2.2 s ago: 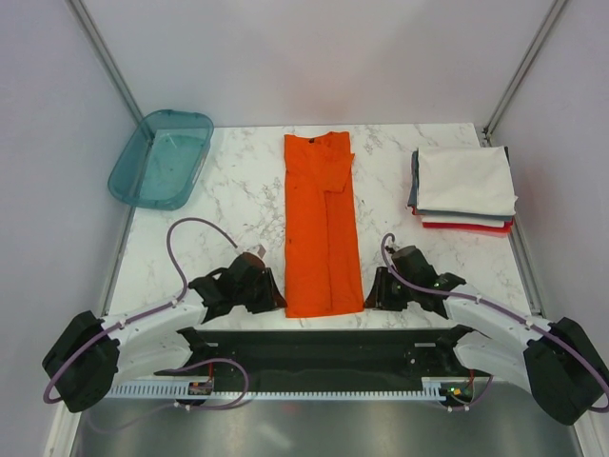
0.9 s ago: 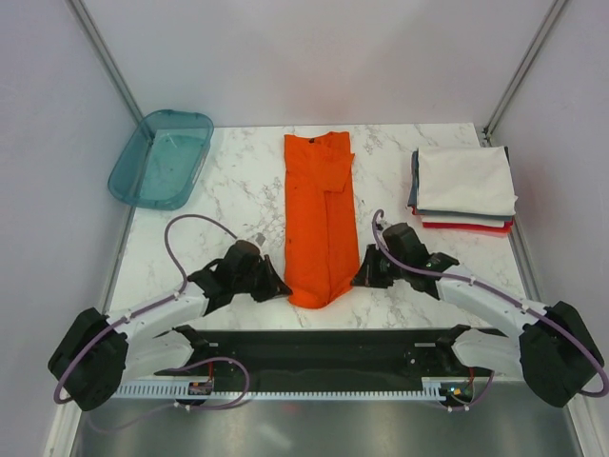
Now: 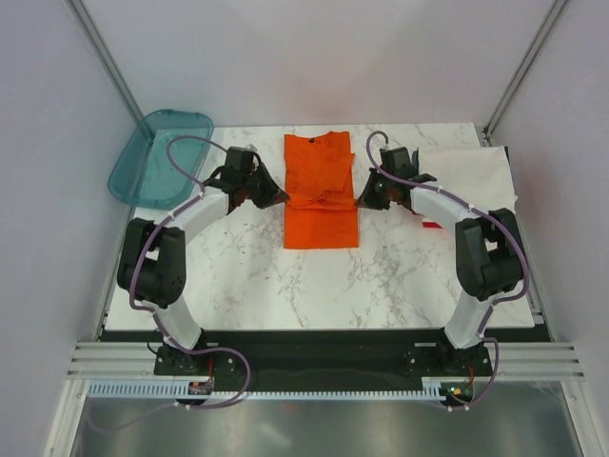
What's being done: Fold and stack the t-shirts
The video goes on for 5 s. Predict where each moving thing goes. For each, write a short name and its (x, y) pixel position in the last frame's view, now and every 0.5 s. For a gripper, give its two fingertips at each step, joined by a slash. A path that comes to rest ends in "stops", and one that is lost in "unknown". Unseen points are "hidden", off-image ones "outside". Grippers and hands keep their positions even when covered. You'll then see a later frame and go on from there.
orange t-shirt: (321, 191) (321, 189) (321, 189) (321, 189) (321, 189) (321, 189) (321, 189) (318, 193) (318, 208) stops
robot's left gripper: (288, 198)/(288, 198) (287, 194)/(287, 194) (277, 204)/(291, 193) (276, 241)/(288, 234) (278, 245)/(287, 239) (286, 244)/(290, 242) (288, 240)/(288, 240) (285, 225)/(285, 225) (282, 240)/(282, 240) (281, 214)/(281, 214) (277, 189)/(277, 189)
robot's right gripper: (358, 204)/(358, 204) (356, 195)/(356, 195) (354, 195)/(363, 198) (358, 238)/(364, 240) (355, 239)/(361, 241) (355, 241)/(359, 242) (356, 240)/(356, 240) (359, 219)/(359, 219) (367, 228)/(367, 228) (361, 202)/(361, 202) (359, 180)/(359, 180)

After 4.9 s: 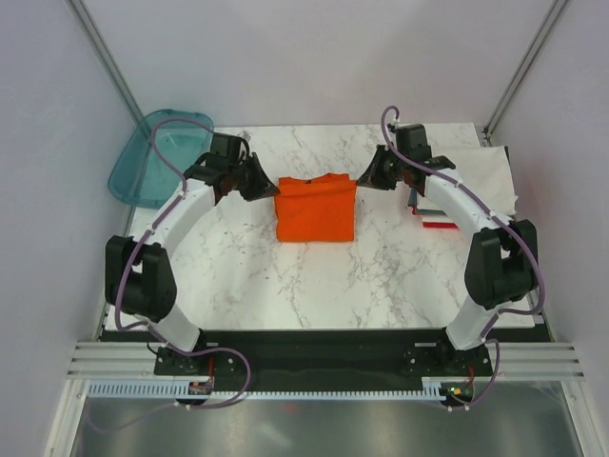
orange t-shirt: (316, 208) (315, 198) (314, 198) (314, 198) (314, 197) (314, 195) (314, 192) (337, 175) (412, 153) (475, 169) (480, 176)
robot's left gripper: (277, 192)/(277, 192) (283, 171)/(283, 171) (272, 181)/(289, 169) (275, 182)/(289, 173) (273, 184)/(286, 175) (279, 179)/(286, 174) (286, 178)/(286, 178) (295, 151)/(295, 151) (371, 124)/(371, 124) (438, 160)/(438, 160) (445, 155)/(445, 155)
robot's right gripper: (360, 183)/(360, 183) (355, 170)/(355, 170) (350, 172)/(361, 178) (348, 178)/(356, 182) (349, 177)/(349, 177) (348, 176)/(348, 176) (346, 174)/(346, 174) (360, 145)/(360, 145) (470, 111)/(470, 111) (533, 136)/(533, 136) (535, 148)/(535, 148)

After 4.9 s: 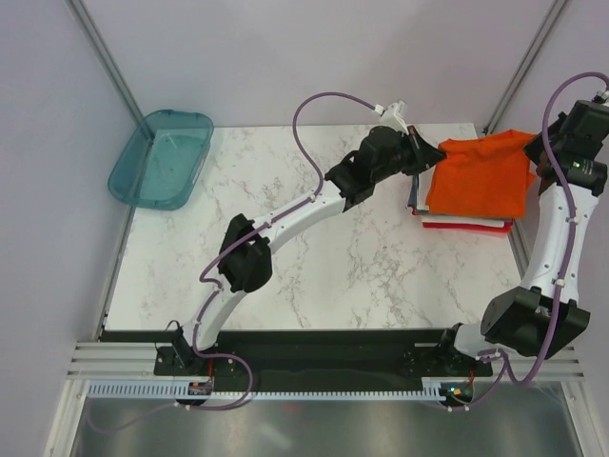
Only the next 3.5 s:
robot's left gripper: (445, 155)/(445, 155) (445, 147)/(445, 147) (421, 152)/(430, 146) (381, 137)/(398, 127) (334, 144)/(355, 139) (268, 198)/(293, 194) (250, 253)/(276, 252) (248, 264)/(274, 265)
robot's right gripper: (536, 146)/(536, 146) (532, 148)/(532, 148) (513, 143)/(520, 151) (511, 118)/(526, 132) (476, 121)/(488, 133) (400, 166)/(413, 171) (356, 250)/(381, 246) (377, 255)/(405, 255)

